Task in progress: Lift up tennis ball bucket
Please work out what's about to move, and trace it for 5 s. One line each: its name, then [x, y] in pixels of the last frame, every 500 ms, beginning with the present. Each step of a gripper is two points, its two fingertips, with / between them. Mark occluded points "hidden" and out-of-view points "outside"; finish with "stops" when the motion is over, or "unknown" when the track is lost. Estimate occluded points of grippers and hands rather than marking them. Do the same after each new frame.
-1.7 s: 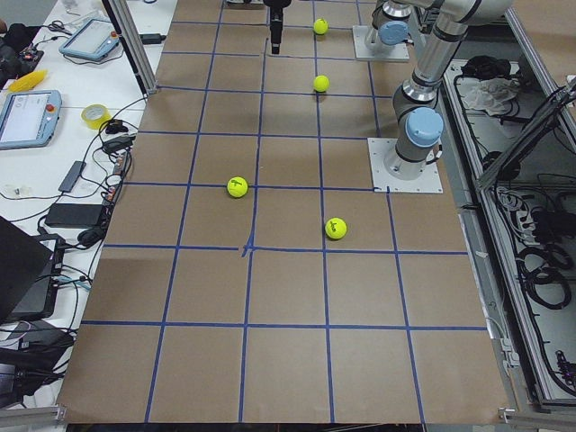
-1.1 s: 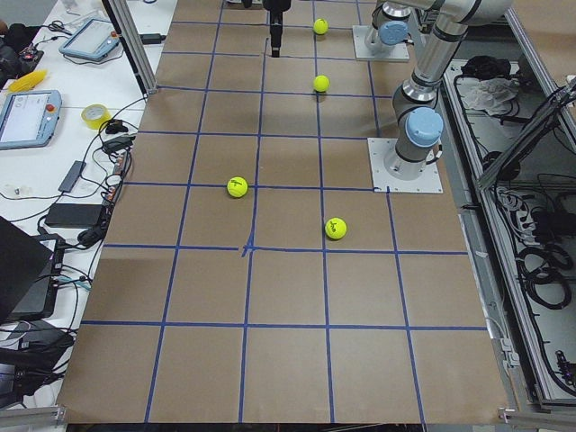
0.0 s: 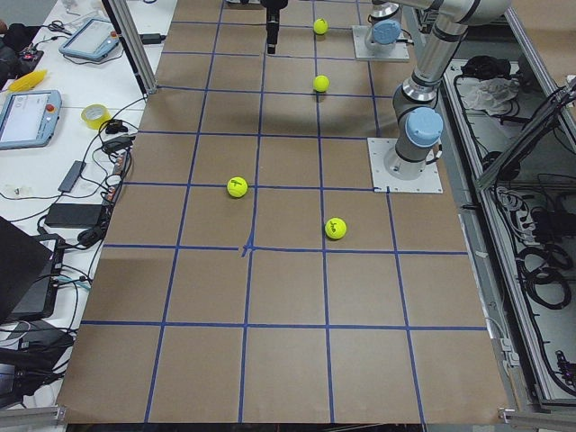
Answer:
clear tennis ball can with white label: hidden hidden hidden hidden hidden hidden hidden hidden hidden [239, 52] [248, 79]
robot's left gripper: [271, 55]/[271, 37] [275, 47]/[275, 29] [282, 60]/[281, 41] [285, 58]/[284, 40] [284, 61]/[283, 43] [282, 62]/[282, 44] [281, 65]/[281, 47] [276, 67]/[276, 49] [276, 66]/[276, 47] [276, 64]/[276, 45] [277, 62]/[277, 43]
robot's right gripper: outside outside outside outside outside [228, 1]/outside outside outside [234, 30]/[222, 25] [244, 71]/[227, 67] [256, 94]/[239, 92]

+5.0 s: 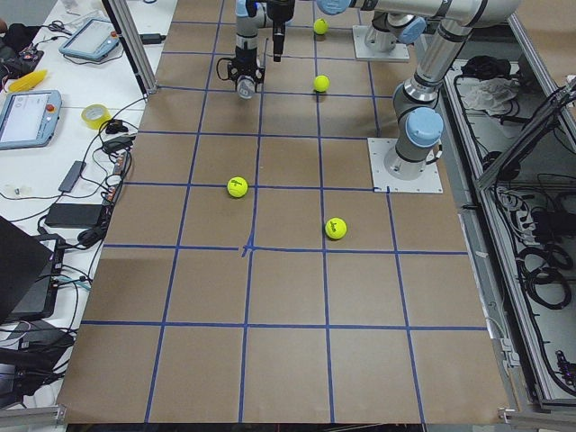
clear tennis ball can with white label: [248, 79] [250, 87] [248, 93] [239, 92] [230, 92] [226, 92] [226, 92] [226, 92] [226, 92] [225, 91] [219, 82]
robot's left gripper: [277, 62]/[277, 43] [277, 63]/[277, 44] [277, 63]/[277, 44] [271, 72]/[272, 52] [247, 82]/[249, 60] [224, 85]/[227, 63] [216, 94]/[216, 71] [219, 105]/[217, 83] [221, 107]/[217, 86] [223, 107]/[218, 85] [223, 101]/[219, 87]
robot's right gripper: [256, 94]/[239, 92] [262, 101]/[241, 100] [252, 88]/[231, 85] [244, 45]/[224, 40] outside outside outside outside outside outside outside

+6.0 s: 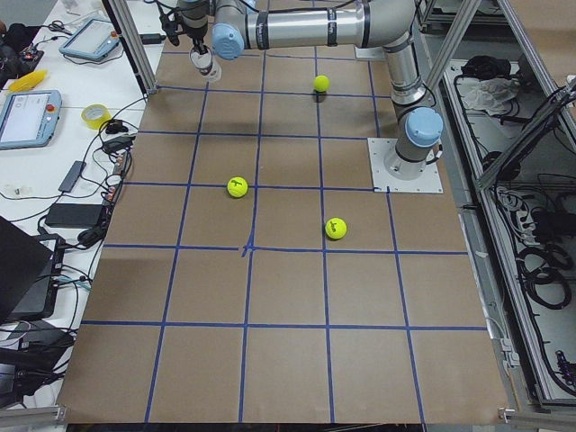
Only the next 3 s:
clear tennis ball can with white label: [206, 65] [213, 76] [220, 87] [221, 89] stops
robot's left gripper: [197, 51]/[197, 49] [208, 58]/[208, 57] [218, 64]/[218, 64] [219, 70]/[219, 69] [221, 67]/[222, 65] [222, 62]/[225, 58] [232, 51]/[240, 36]

